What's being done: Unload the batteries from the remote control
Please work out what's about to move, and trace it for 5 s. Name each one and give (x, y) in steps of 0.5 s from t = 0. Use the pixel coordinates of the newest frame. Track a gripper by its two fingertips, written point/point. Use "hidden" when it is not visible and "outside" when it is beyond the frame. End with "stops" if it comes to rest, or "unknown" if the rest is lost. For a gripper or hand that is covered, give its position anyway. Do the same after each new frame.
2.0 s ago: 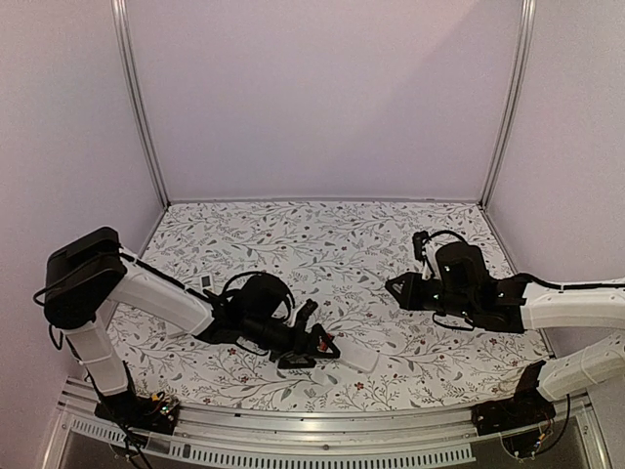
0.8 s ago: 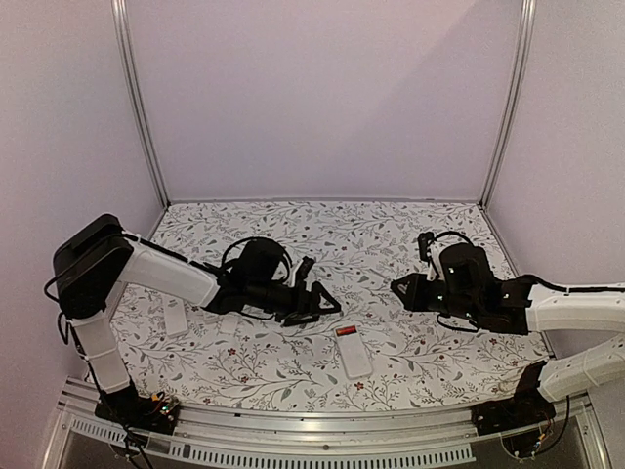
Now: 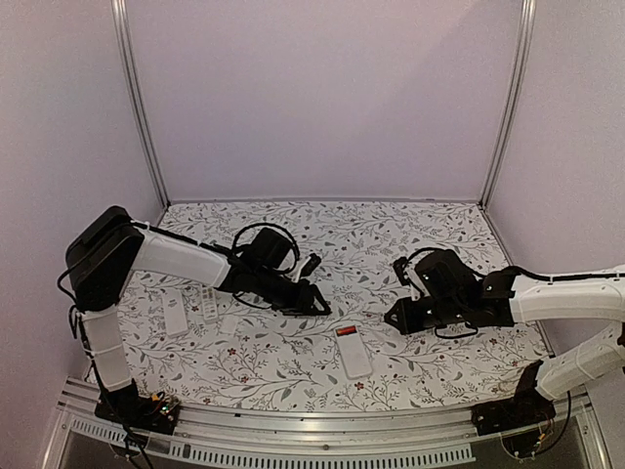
thin clear-handled screwdriver: (381, 316) (376, 324) (375, 327) (376, 328) (376, 328) (377, 327) (378, 327) (379, 326) (380, 325) (380, 324) (385, 326)
robot's left gripper: (318, 313)/(329, 312) (324, 329)/(333, 329) (325, 334)/(332, 334) (326, 334)/(332, 334) (327, 334)/(333, 334) (331, 335)/(337, 335) (333, 336)/(337, 336) (334, 336)/(338, 336) (335, 336)/(339, 336) (337, 334)/(341, 334) (356, 335)/(362, 335)
robot's right gripper: (387, 318)/(391, 317) (380, 326)/(383, 325) (381, 327)/(384, 327) (381, 331)/(384, 330) (380, 332)/(384, 331) (381, 334)/(385, 334) (382, 331)/(385, 331) (382, 330)/(385, 329) (383, 332)/(387, 331) (385, 330)/(389, 329) (388, 321)/(392, 320)

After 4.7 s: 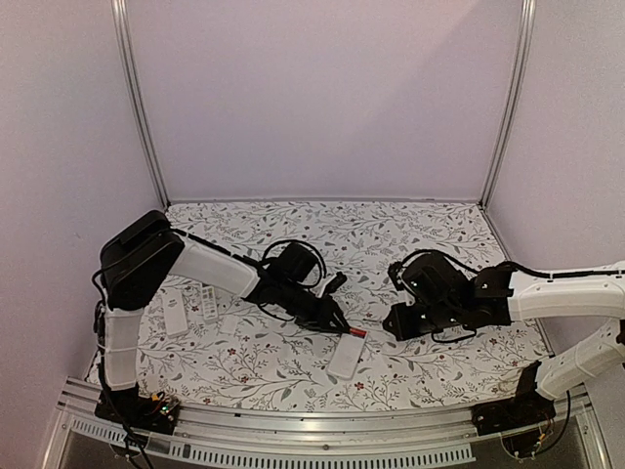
white remote control with batteries: (348, 354) (348, 354) (349, 354) (349, 354) (348, 355) (345, 357) (341, 359) (337, 361) (336, 364) stops
thin clear-handled screwdriver: (381, 323) (388, 328) (396, 341) (396, 345) (394, 344) (391, 346) (392, 339) (392, 334) (388, 339) (385, 345) (384, 347)
robot's left gripper: (343, 331)/(348, 330) (362, 338)/(369, 338) (339, 324)/(356, 339) (338, 336)/(353, 362) (340, 341)/(353, 368) (341, 348)/(349, 367) (341, 348)/(347, 367) (335, 353)/(339, 374) stops
robot's right gripper: (386, 325)/(390, 324) (392, 322)/(396, 321) (402, 344)/(405, 343) (401, 347)/(405, 346) (398, 347)/(402, 346) (395, 349)/(399, 348) (398, 334)/(401, 334) (398, 335)/(401, 334) (390, 343)/(393, 342) (389, 348)/(392, 346) (388, 350)/(391, 348)

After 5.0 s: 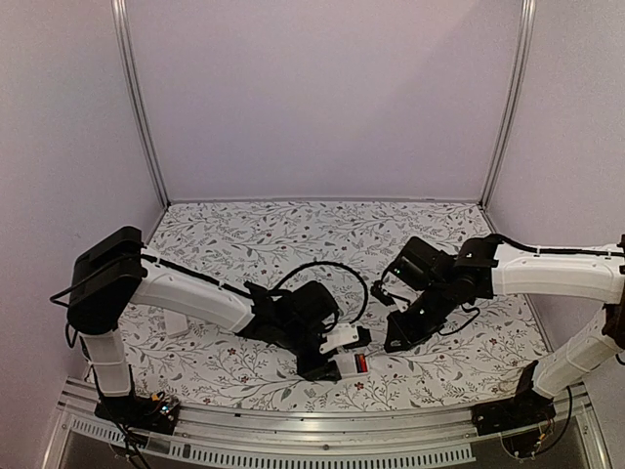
thin clear-handled screwdriver: (384, 347) (382, 348) (384, 349) (388, 352) (386, 353) (385, 354) (384, 356) (383, 357) (384, 360) (382, 355) (385, 350)
robot's right gripper: (388, 349)/(391, 348) (387, 349)/(391, 347) (385, 352)/(389, 350) (390, 353)/(393, 352) (392, 348)/(395, 348) (389, 355)/(392, 354) (386, 357)/(390, 356) (383, 358)/(387, 357) (387, 363)/(390, 363) (389, 359)/(391, 360) (390, 350)/(392, 351)

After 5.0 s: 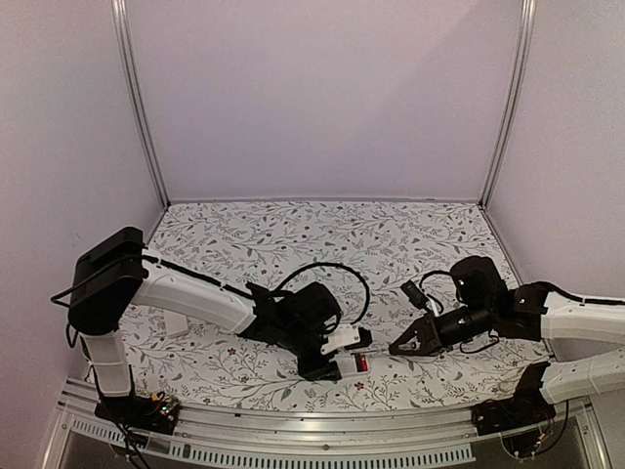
white remote control with batteries: (338, 365) (339, 359) (341, 352) (342, 349) (342, 349) (342, 349) (342, 349) (341, 348) (340, 347) (342, 347) (347, 347)
thin clear-handled screwdriver: (386, 350) (391, 335) (394, 336) (389, 345) (382, 351) (380, 356) (380, 357) (378, 358) (377, 360) (376, 357) (377, 353)
robot's left gripper: (335, 356)/(338, 376) (323, 333)/(333, 371) (304, 313)/(322, 347) (297, 308)/(321, 319) (312, 326)/(329, 325) (315, 335)/(327, 333) (317, 339)/(327, 338) (321, 349)/(329, 348) (329, 357)/(332, 357) stops
robot's right gripper: (391, 350)/(393, 350) (398, 332)/(401, 332) (401, 331)/(404, 330) (391, 348)/(395, 347) (386, 355)/(390, 353) (384, 357)/(387, 355) (383, 357)/(386, 355) (382, 358)/(386, 356) (381, 362)/(384, 361) (382, 360)/(386, 359) (376, 349)/(379, 349)

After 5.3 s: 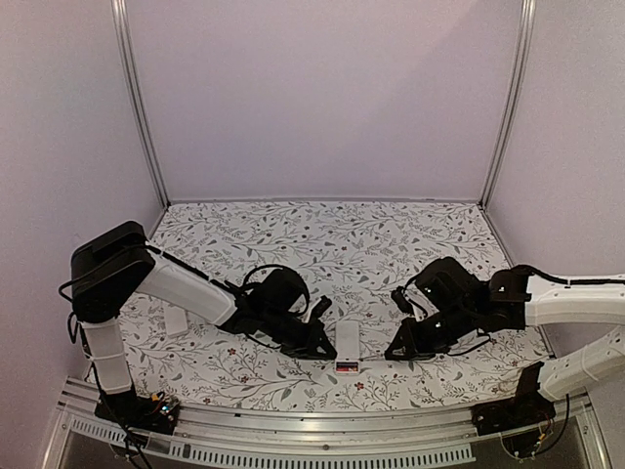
thin clear-handled screwdriver: (384, 357) (383, 358) (382, 358) (382, 359) (382, 358) (381, 357) (381, 358) (382, 360) (380, 357) (371, 347) (391, 355)
robot's right gripper: (387, 356)/(391, 356) (388, 358)/(391, 358) (385, 354)/(388, 354) (385, 357)/(389, 356) (385, 358)/(389, 358) (384, 357)/(388, 357) (384, 358)/(387, 358) (386, 362)/(390, 363) (389, 362)/(392, 363) (377, 348)/(379, 350) (396, 355)/(399, 356)

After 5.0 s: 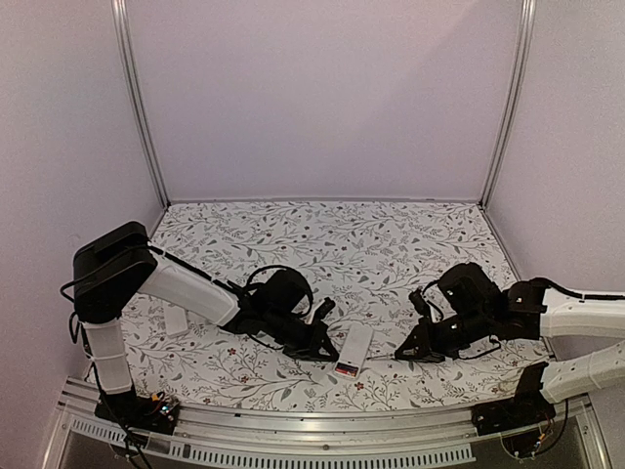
white remote control with batteries: (353, 352) (353, 352) (353, 352) (355, 353) (358, 359) (358, 360) (359, 360) (360, 360) stops
thin clear-handled screwdriver: (393, 356) (389, 358) (386, 361) (381, 363) (373, 365) (375, 364) (379, 361) (377, 366) (375, 371) (374, 371) (367, 364)
robot's left gripper: (337, 358)/(337, 358) (337, 358)/(337, 358) (337, 359)/(337, 359) (337, 359)/(337, 359) (338, 359)/(338, 359) (335, 359)/(340, 358) (329, 359)/(339, 358) (330, 372)/(336, 372) stops
robot's right gripper: (397, 356)/(400, 357) (394, 359)/(397, 360) (389, 360)/(392, 361) (385, 366)/(388, 366) (376, 366)/(379, 367) (375, 358)/(378, 359) (385, 362)/(387, 362) (381, 366)/(384, 366) (378, 375)/(381, 376) (377, 371)/(379, 372) (372, 365)/(374, 366)

